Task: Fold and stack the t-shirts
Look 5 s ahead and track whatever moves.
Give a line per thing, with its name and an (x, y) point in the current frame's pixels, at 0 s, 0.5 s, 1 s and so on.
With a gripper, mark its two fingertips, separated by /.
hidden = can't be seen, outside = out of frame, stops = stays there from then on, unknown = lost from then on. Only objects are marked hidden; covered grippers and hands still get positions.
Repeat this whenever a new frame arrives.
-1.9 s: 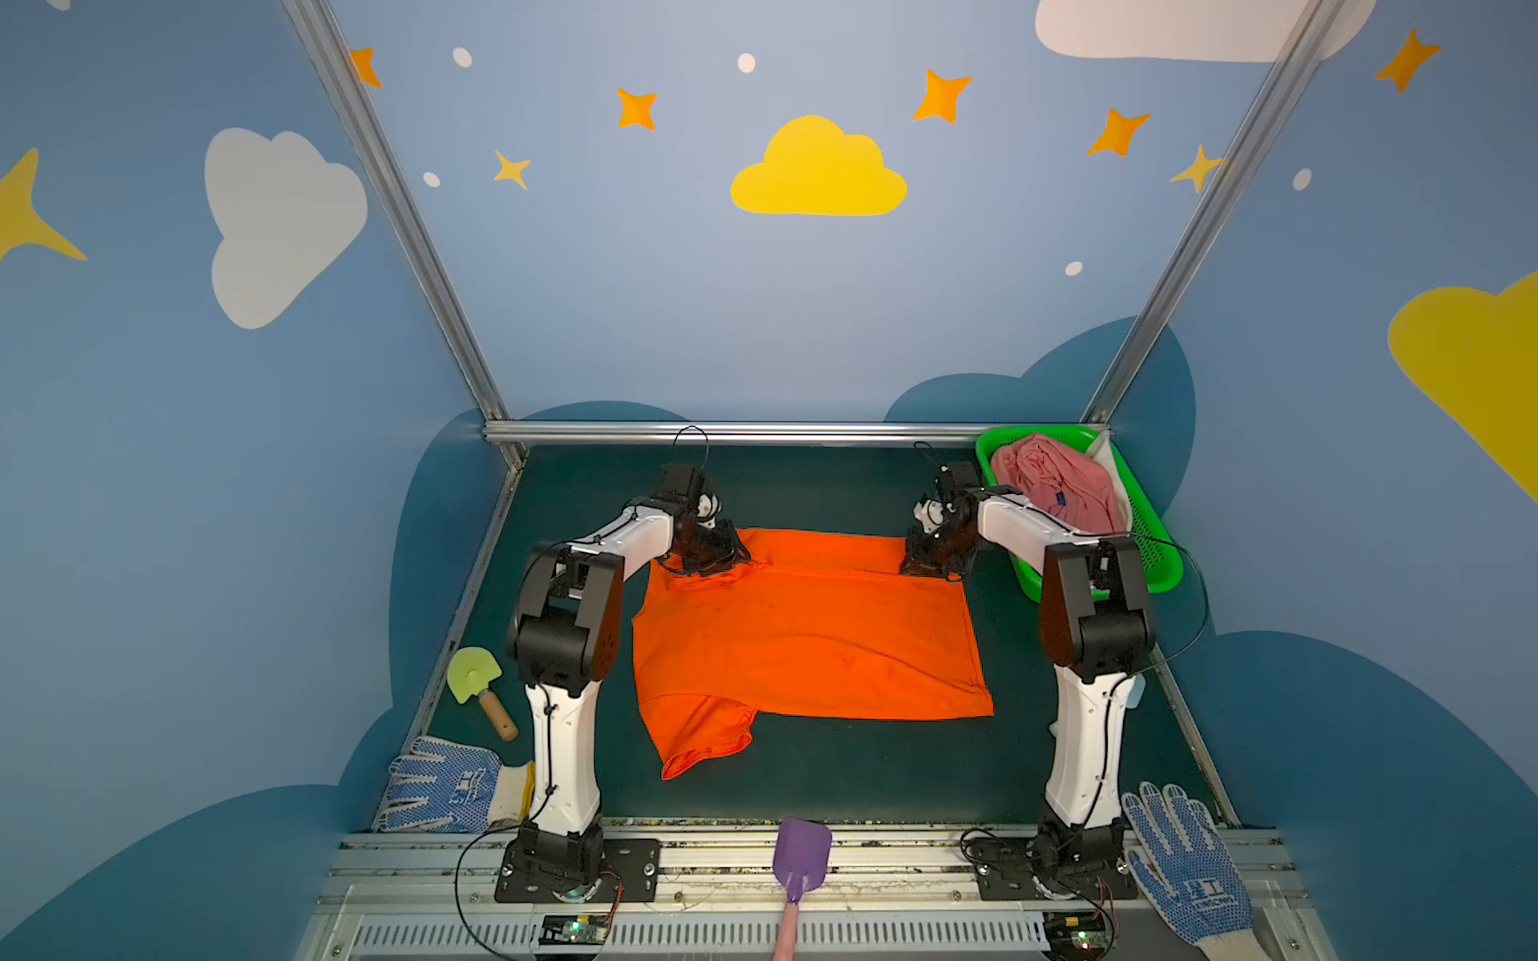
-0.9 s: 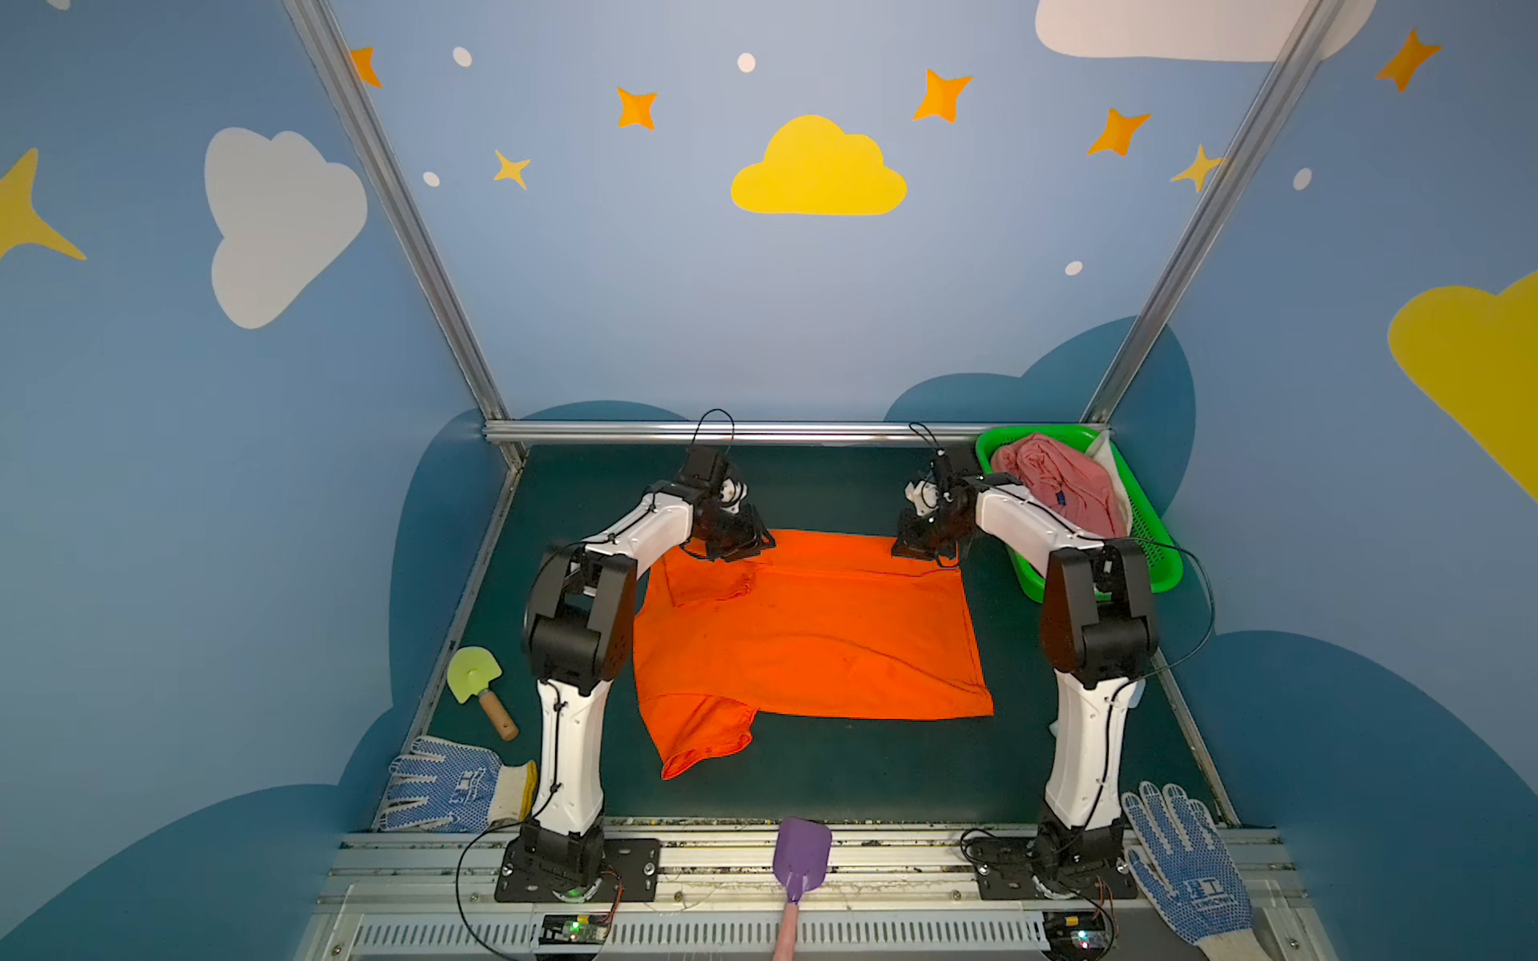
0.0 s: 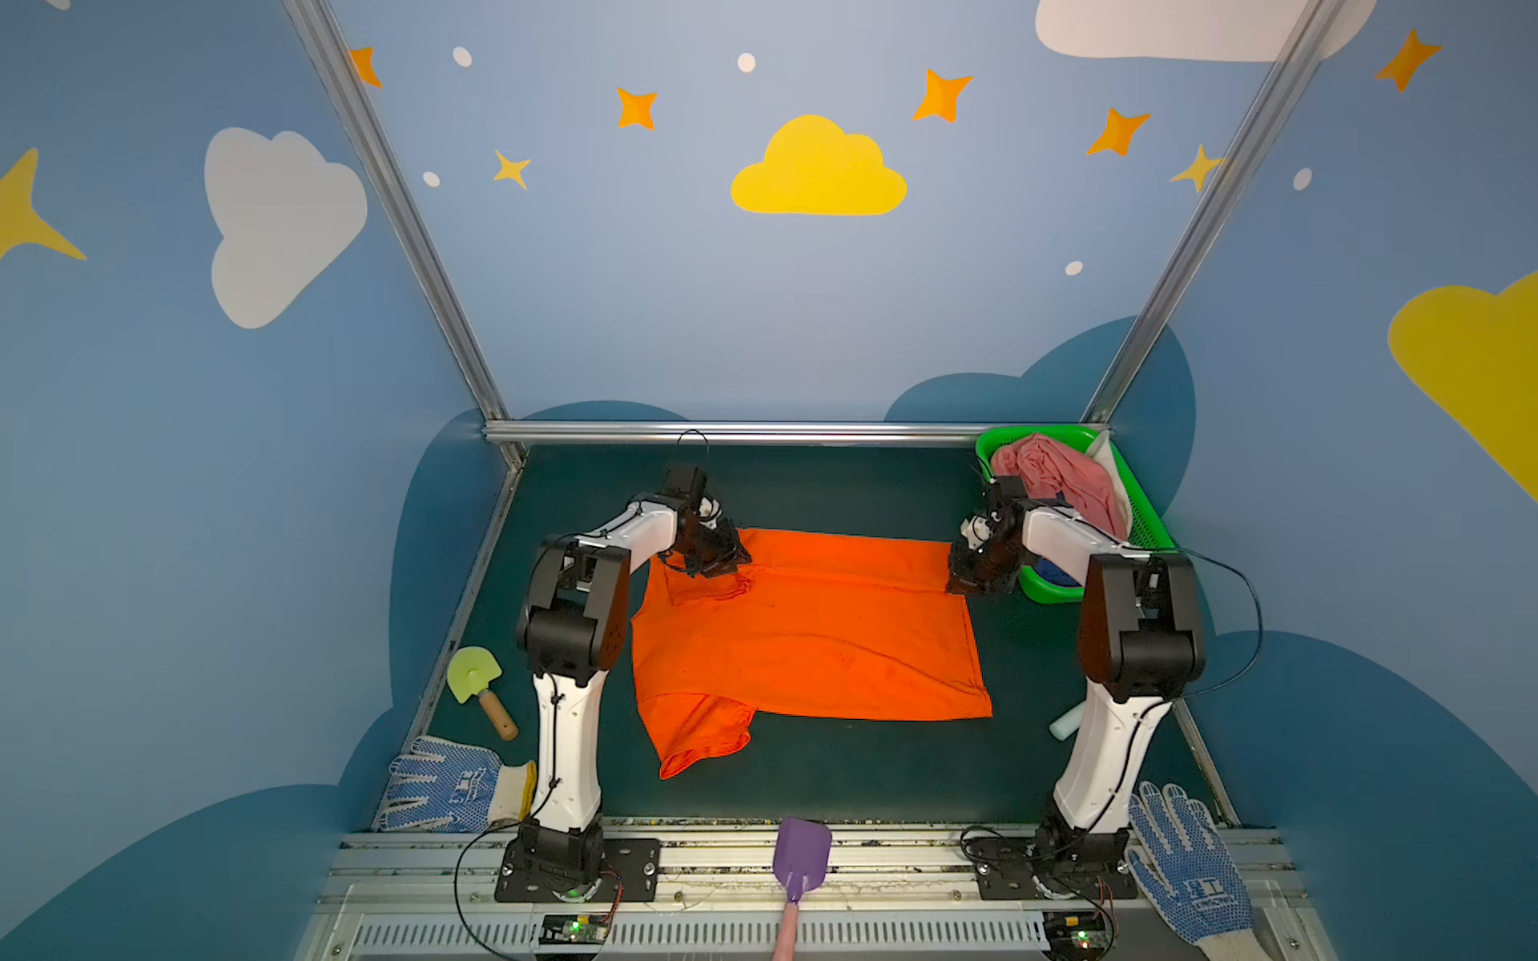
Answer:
orange t-shirt: (800, 634) (800, 634) (800, 634) (800, 613) (798, 595) stops
robot's left gripper: (737, 564)/(750, 559) (695, 518)/(706, 513) (675, 548)/(682, 543) (674, 532)/(680, 528) (675, 519)/(681, 515) (662, 504)/(675, 495) (657, 516)/(679, 509) (651, 640)/(680, 629) (646, 716)/(679, 696) (643, 731)/(672, 703) (661, 730)/(682, 704)
robot's right gripper: (948, 588)/(954, 590) (932, 548)/(936, 550) (920, 566)/(925, 568) (918, 544)/(924, 547) (911, 530)/(917, 533) (907, 520)/(919, 525) (927, 567)/(939, 572) (945, 619)/(957, 624) (945, 637)/(957, 642) stops

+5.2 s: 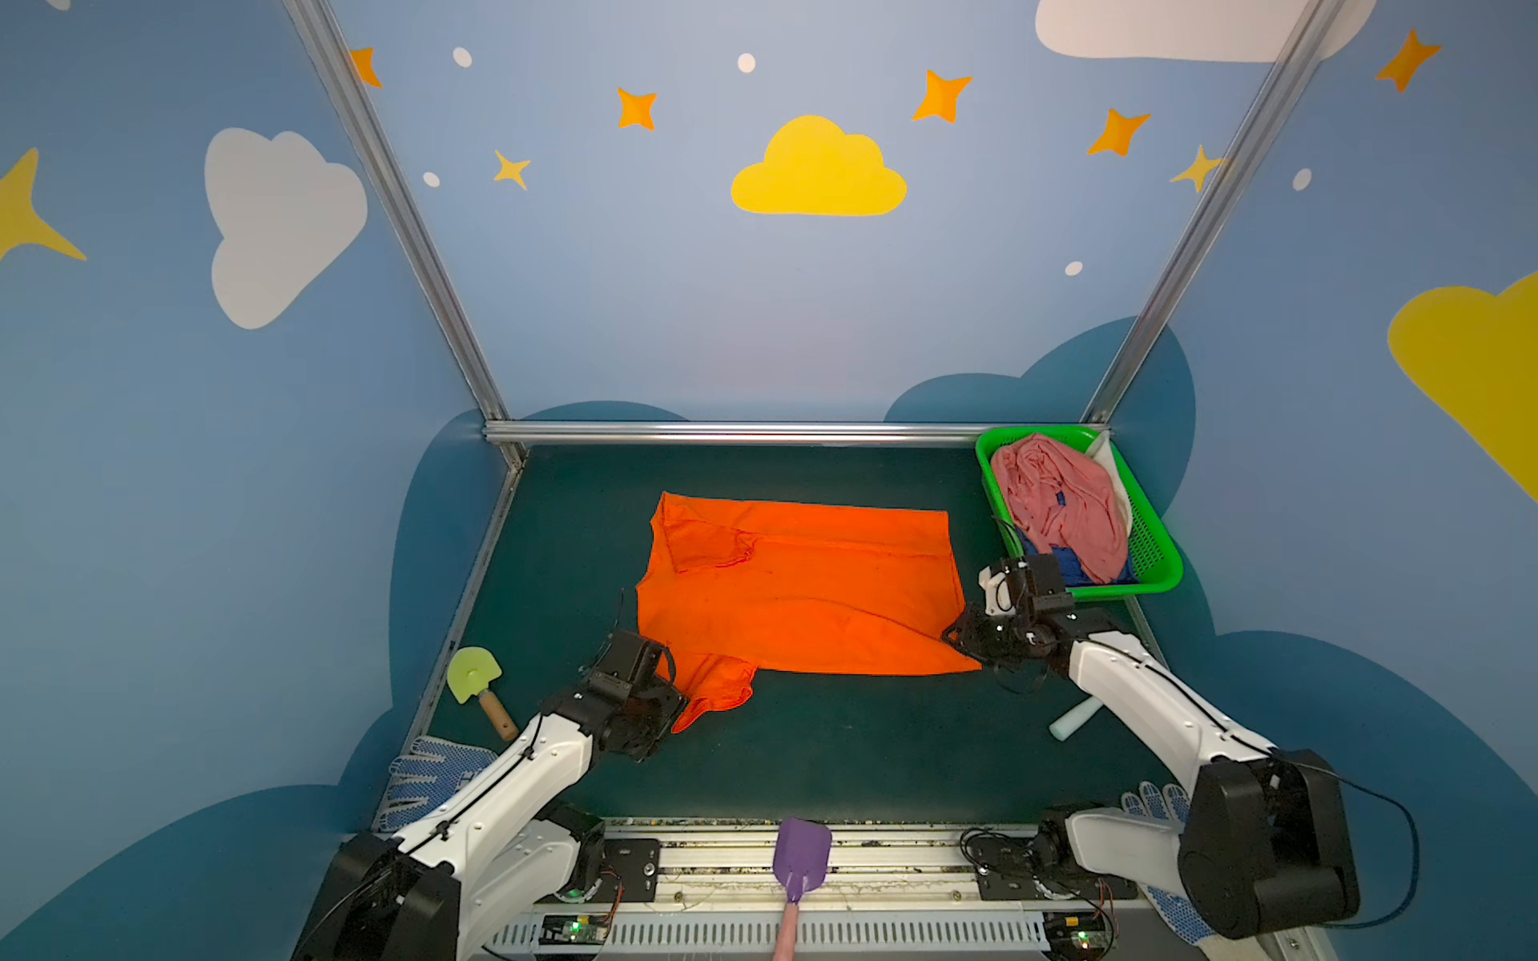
robot's left gripper: (667, 728)/(687, 703) (672, 733)/(688, 712) (681, 732)/(691, 721) (684, 726)/(684, 725) (686, 682)/(686, 682) (674, 666)/(674, 666) stops
robot's right gripper: (944, 634)/(956, 640) (944, 637)/(956, 643) (944, 639)/(956, 645) (944, 642)/(955, 648) (959, 646)/(980, 657) (971, 664)/(989, 672) (966, 648)/(987, 659) (961, 632)/(984, 646) (964, 639)/(984, 652) (970, 661)/(987, 672) (975, 674)/(982, 678)

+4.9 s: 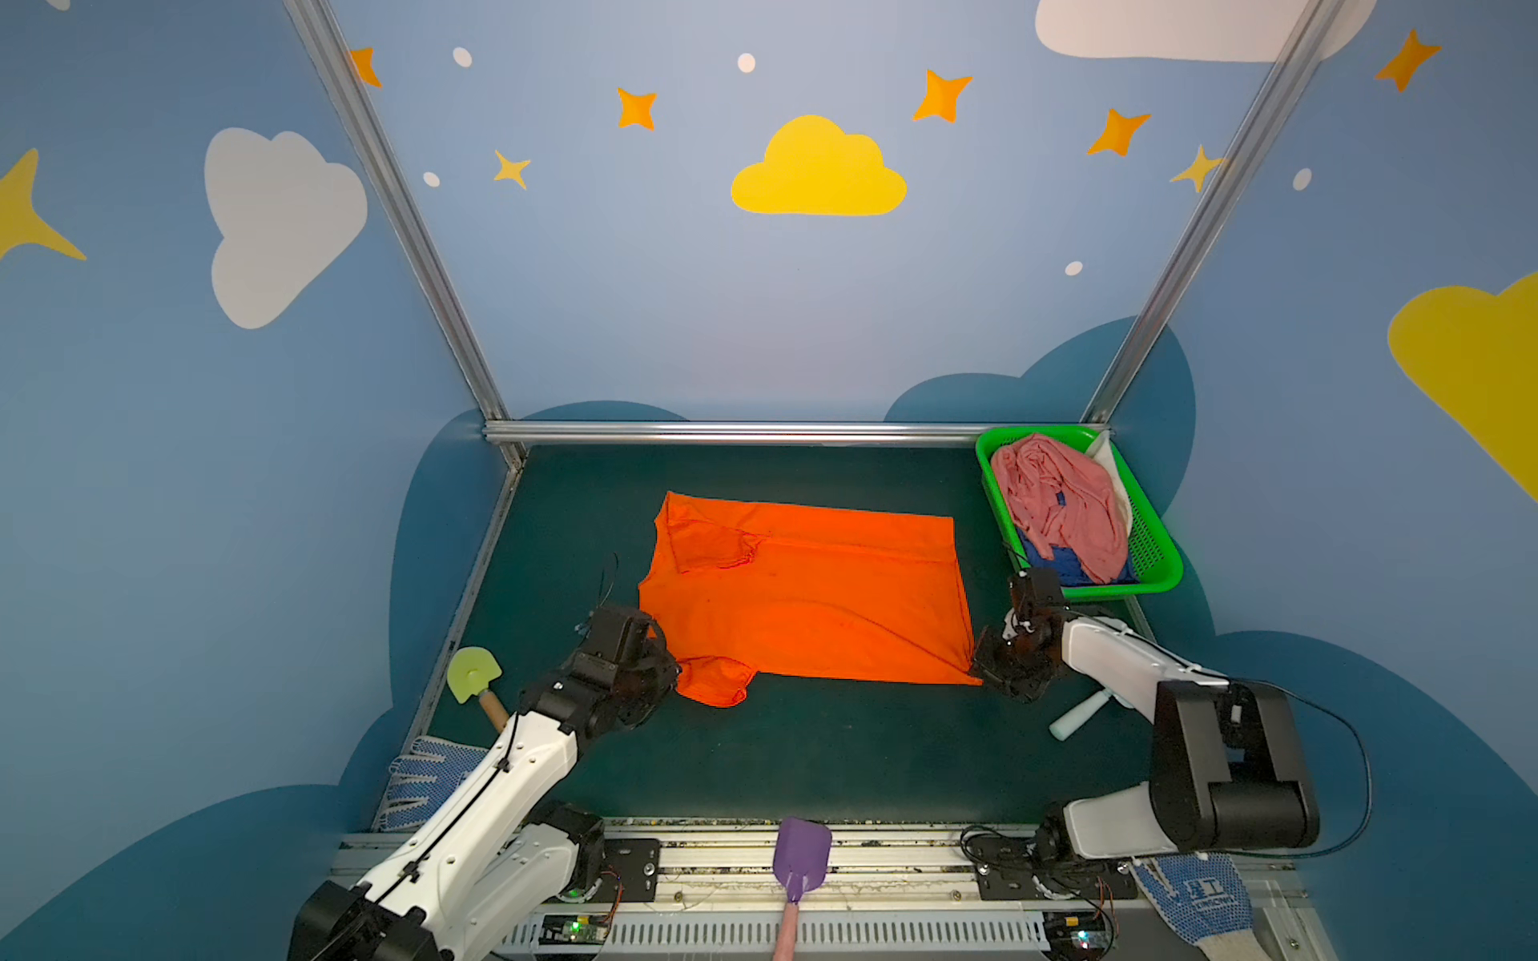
orange t-shirt: (800, 598) (803, 595) (805, 590) (803, 572) (803, 567) (806, 566) (816, 585) (809, 578) stops
robot's left gripper: (675, 673)/(675, 673) (668, 662)/(668, 662) (671, 624)/(671, 624) (658, 571)/(658, 571) (667, 543)/(667, 542) (664, 548)/(664, 547) (664, 578)/(664, 578) (672, 542)/(672, 542) (679, 528)/(679, 528) stops
robot's right gripper: (972, 672)/(984, 680) (977, 677)/(977, 677) (975, 657)/(976, 658) (972, 619)/(972, 620) (975, 606)/(975, 607) (983, 632)/(984, 632) (980, 668)/(981, 668) (968, 624)/(969, 625) (970, 609)/(970, 610) (968, 607)/(969, 607) (962, 599)/(972, 604)

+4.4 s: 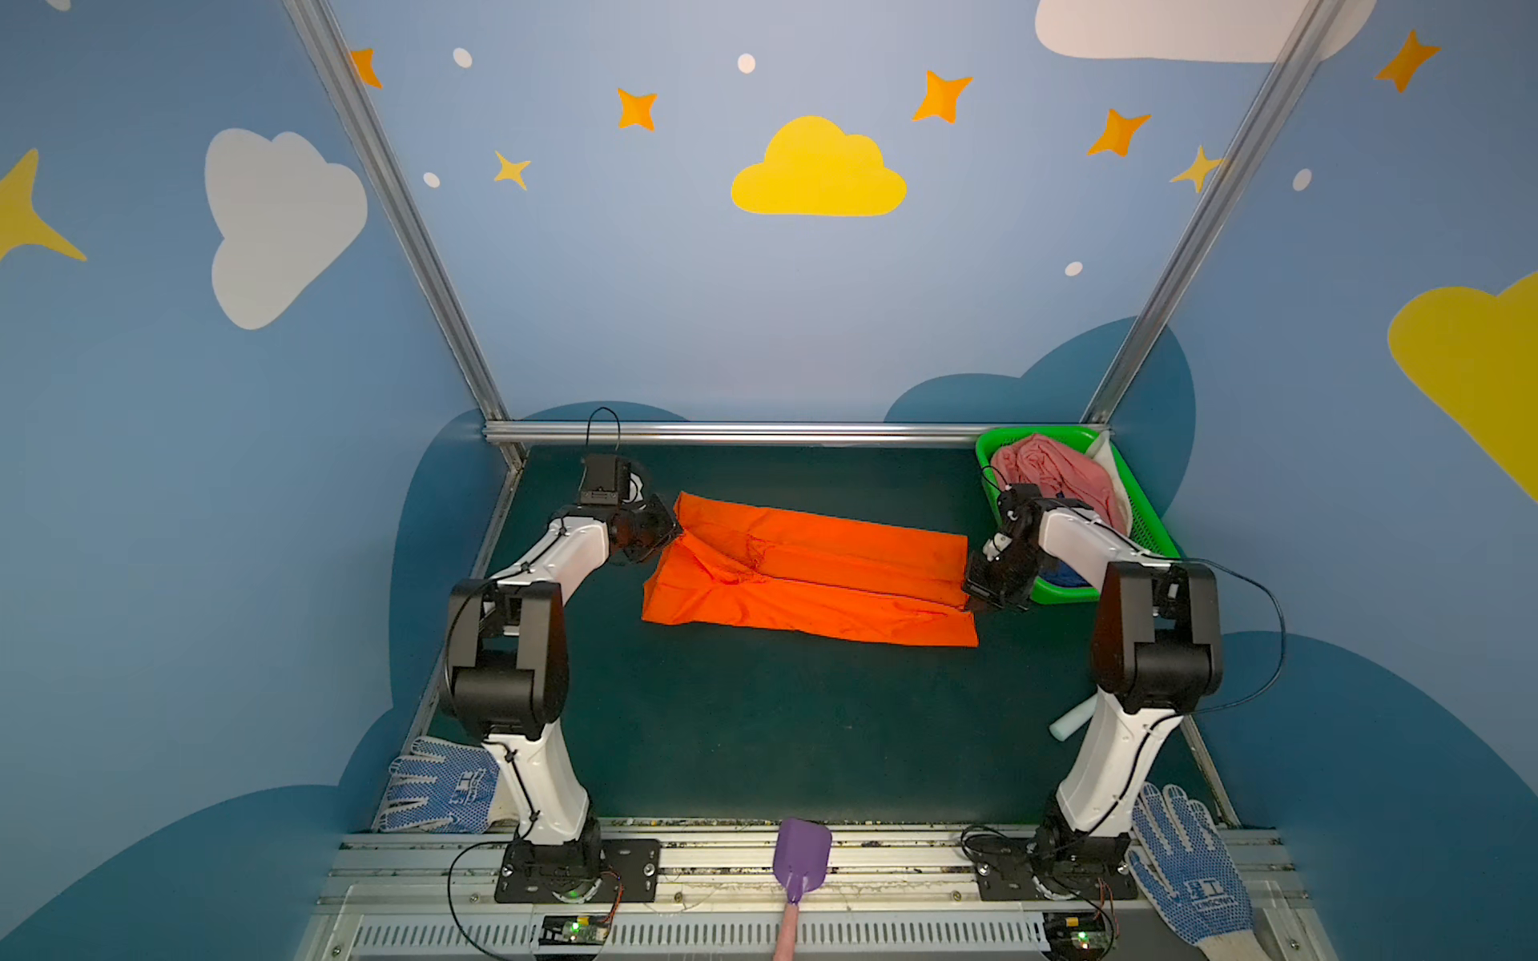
robot's left gripper: (679, 528)/(680, 527) (684, 525)/(685, 524) (679, 512)/(692, 502) (691, 517)/(704, 510) (711, 568)/(725, 561) (722, 568)/(743, 558) (738, 544)/(752, 539) (742, 520)/(768, 510) (736, 504)/(736, 504) (735, 556)/(735, 556) (737, 547)/(737, 547)
robot's right gripper: (969, 609)/(969, 609) (964, 602)/(970, 605) (960, 588)/(978, 598) (955, 562)/(974, 572) (941, 573)/(951, 577) (941, 574)/(950, 578) (940, 575)/(950, 579) (938, 578)/(949, 583) (928, 581)/(932, 583) (918, 578)/(918, 578) (940, 593)/(941, 593)

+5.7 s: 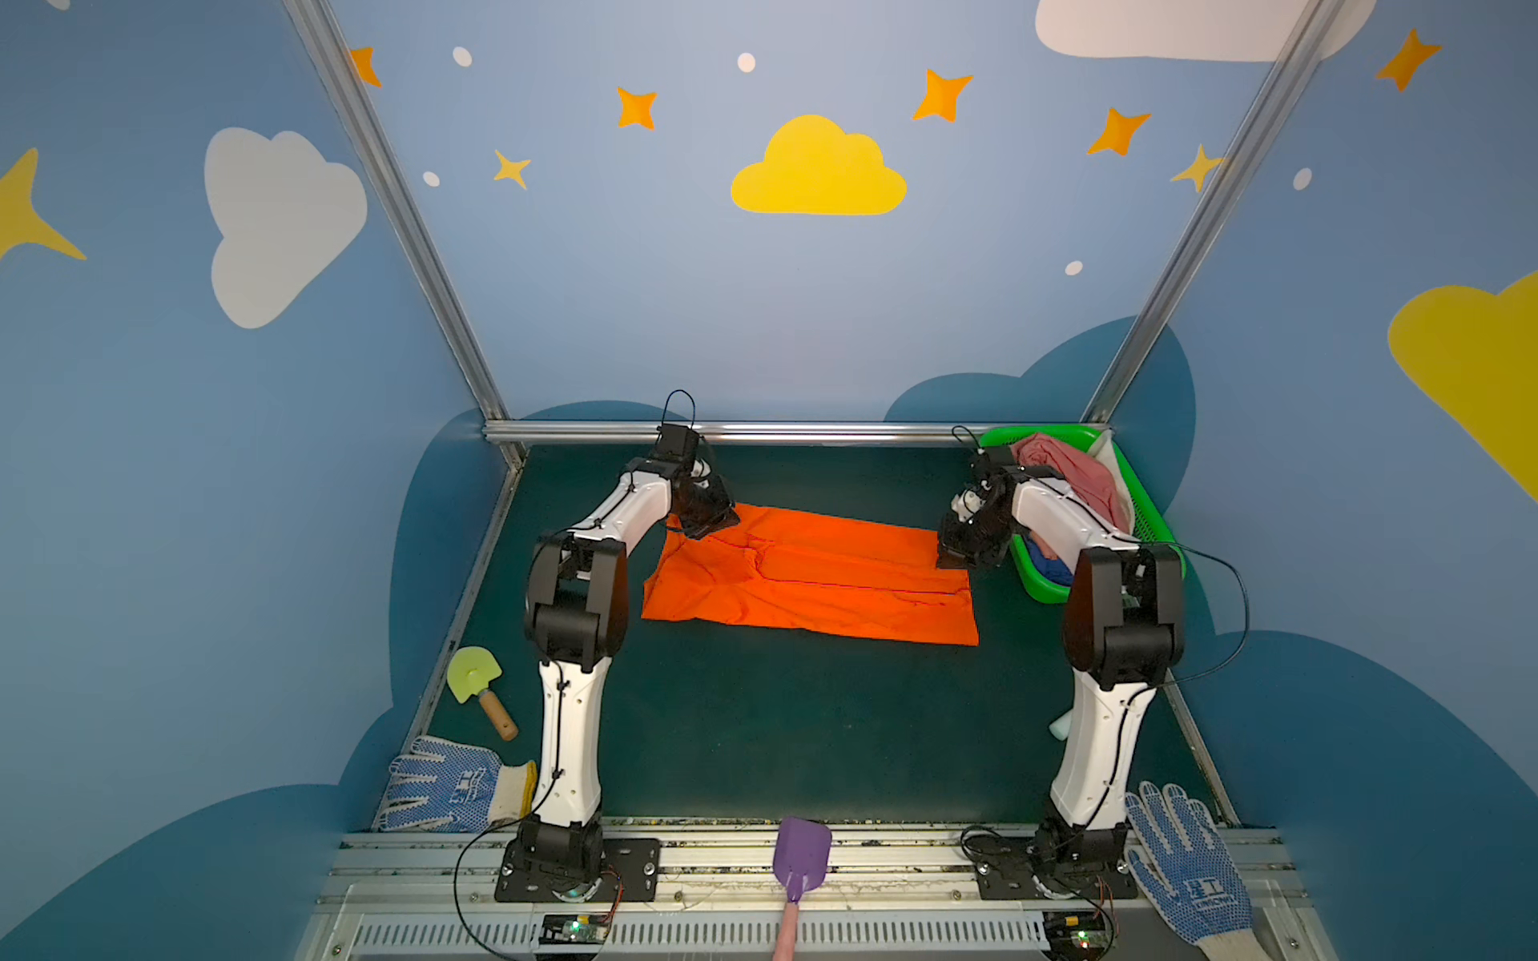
orange t-shirt: (805, 572) (805, 572) (810, 582) (817, 599) (819, 616) (807, 620) stops
robot's left gripper: (737, 518)/(737, 518) (717, 562)/(718, 562) (716, 551)/(716, 551) (754, 514)/(755, 513) (804, 500)/(804, 500) (822, 500)/(822, 500) (817, 496)/(822, 493) (809, 433)/(829, 421) (725, 540)/(768, 528) (717, 690)/(757, 680) (727, 734)/(757, 727)
robot's right gripper: (936, 564)/(940, 565) (915, 544)/(922, 546) (922, 568)/(934, 569) (923, 630)/(938, 630) (879, 689)/(896, 689) (853, 709)/(870, 709) (846, 703)/(867, 702) (842, 655)/(873, 654) (872, 698)/(914, 701) (857, 718)/(895, 723) (857, 733)/(889, 739)

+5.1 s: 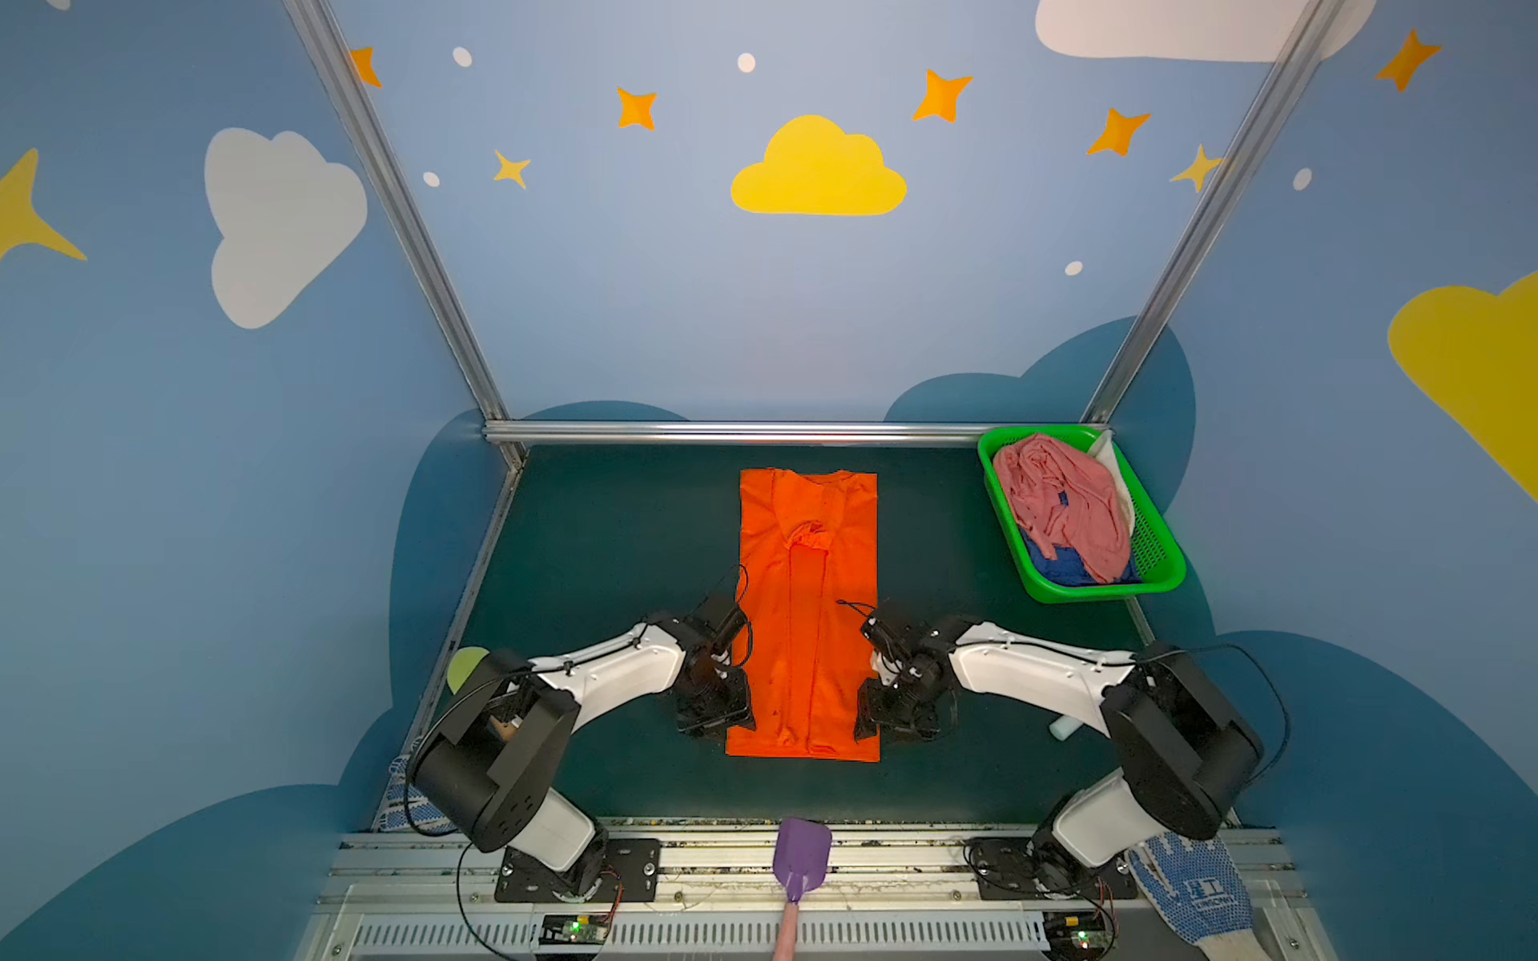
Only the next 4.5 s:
orange t-shirt: (805, 620) (805, 621) (805, 622) (807, 604) (807, 571) (809, 552) stops
robot's left gripper: (729, 736)/(755, 730) (737, 740)/(744, 738) (739, 741)/(739, 741) (749, 689)/(749, 689) (750, 601)/(750, 601) (756, 543)/(756, 543) (755, 545)/(755, 545) (746, 546)/(762, 538) (732, 533)/(762, 519) (759, 578)/(759, 578)
robot's right gripper: (857, 736)/(888, 741) (868, 746)/(876, 748) (873, 748)/(874, 748) (876, 700)/(877, 700) (877, 615)/(877, 615) (876, 554)/(876, 555) (872, 552)/(872, 552) (864, 551)/(875, 555) (872, 537)/(898, 546) (865, 587)/(865, 587)

